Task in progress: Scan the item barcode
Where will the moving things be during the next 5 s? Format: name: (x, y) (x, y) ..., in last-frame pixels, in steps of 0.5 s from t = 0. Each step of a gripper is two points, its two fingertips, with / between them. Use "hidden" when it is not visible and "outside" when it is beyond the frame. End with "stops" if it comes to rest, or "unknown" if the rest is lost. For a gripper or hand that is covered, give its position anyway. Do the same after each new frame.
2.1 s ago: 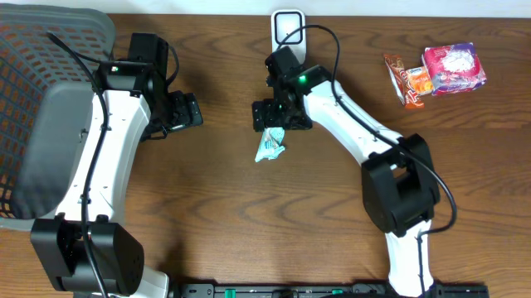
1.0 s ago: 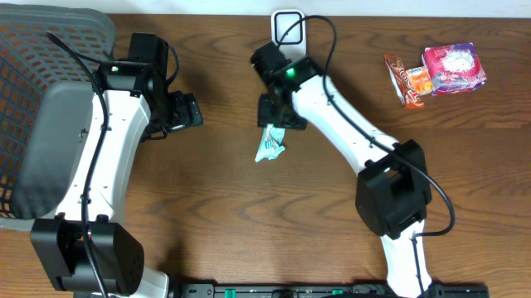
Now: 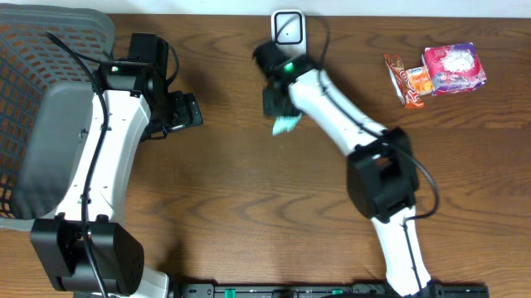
small teal packet: (286, 118) (309, 31) (324, 31) (427, 84) (459, 105) stops
robot's right gripper: (283, 105)/(284, 105) (300, 28)/(301, 28) (342, 39)/(343, 39) (452, 89)/(455, 90) (440, 86)/(468, 99) (456, 59)/(506, 84) (397, 145)/(447, 158) (387, 202)/(436, 212) (376, 174)/(422, 178) (375, 173)/(417, 169) (372, 172)/(415, 165)

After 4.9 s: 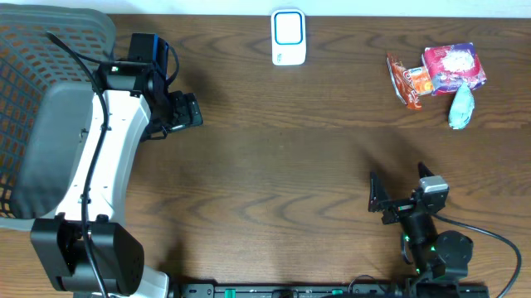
robot's left gripper: (151, 133)/(192, 120) (151, 133)/(192, 120) (151, 133)/(192, 120) (151, 133)/(192, 120) (152, 134)/(193, 121) (147, 139)/(189, 126) (147, 189)/(187, 180) (147, 165)/(190, 165) (148, 169)/(191, 170) stops

